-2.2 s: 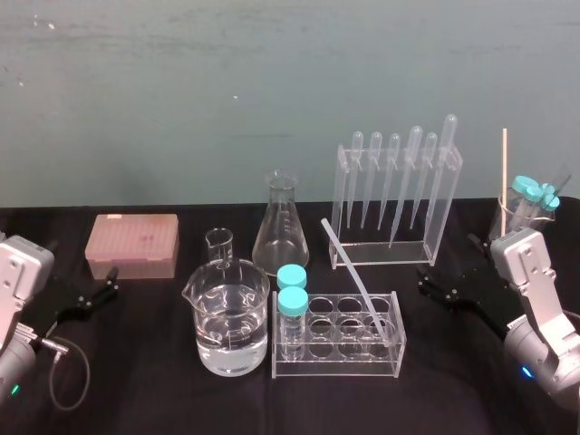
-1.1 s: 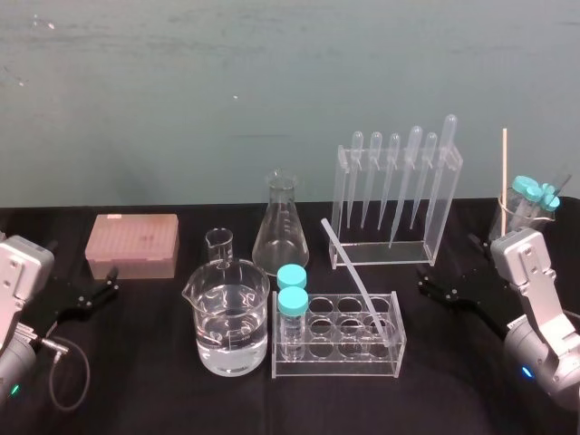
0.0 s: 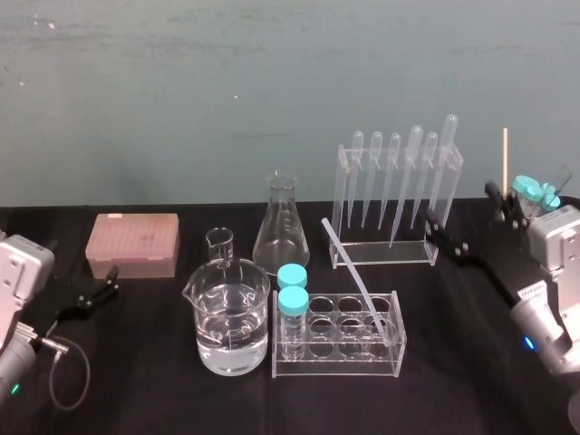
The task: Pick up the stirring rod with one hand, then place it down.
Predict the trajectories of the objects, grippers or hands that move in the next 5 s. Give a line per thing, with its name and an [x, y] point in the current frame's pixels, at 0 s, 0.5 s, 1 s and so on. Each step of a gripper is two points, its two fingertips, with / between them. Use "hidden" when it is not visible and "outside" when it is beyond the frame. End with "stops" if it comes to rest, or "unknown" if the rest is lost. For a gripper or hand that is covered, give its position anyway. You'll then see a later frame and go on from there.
translucent stirring rod: [357, 282] [357, 282] [357, 282] [357, 282] [357, 282] [357, 282] [358, 281] [361, 266] [379, 205] [420, 187] [420, 199]
robot's right gripper: [431, 209]/[486, 186] [353, 191]/[405, 155] [315, 226]/[357, 192] [305, 256]/[343, 222] [306, 256]/[344, 222] [313, 248]/[336, 227] [324, 241]/[330, 236] [332, 223]/[336, 220] [365, 135]/[369, 133] [408, 142]/[412, 139] [409, 153]/[413, 150]

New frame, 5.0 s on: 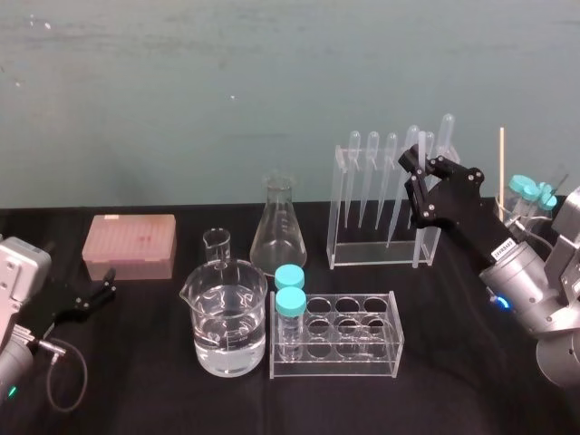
translucent stirring rod: [420, 199] [420, 198] [420, 198] [420, 198] [420, 198] [422, 198] [425, 198] [425, 198] [425, 198] [401, 211] [384, 235]
robot's right gripper: [409, 153]/[413, 150] [408, 152]/[412, 149] [408, 151]/[413, 149] [409, 151]/[413, 149] [409, 151]/[413, 149] [409, 151]/[413, 149] [409, 151]/[413, 149] [409, 151]/[413, 149] [408, 151]/[412, 148] [382, 166]/[386, 163] [361, 191]/[364, 187]

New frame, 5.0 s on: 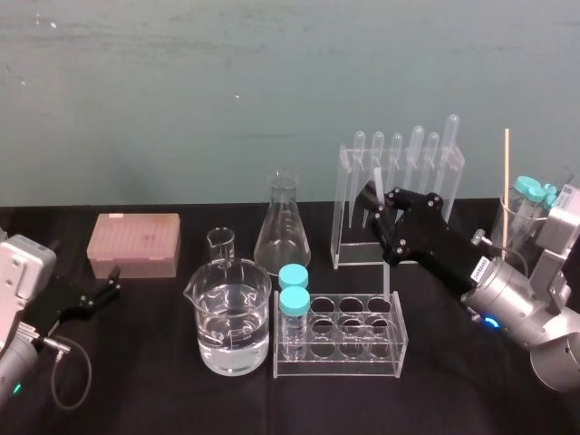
translucent stirring rod: [384, 235] [376, 250] [369, 265] [362, 277] [362, 279] [359, 285] stops
robot's right gripper: [361, 191]/[364, 187] [344, 213]/[346, 209] [332, 233]/[334, 230] [331, 241]/[334, 237] [331, 240]/[334, 237] [322, 247]/[335, 227] [316, 257]/[342, 218] [335, 178]/[375, 135] [401, 188]/[448, 163] [388, 222]/[430, 201] [389, 221]/[430, 200]

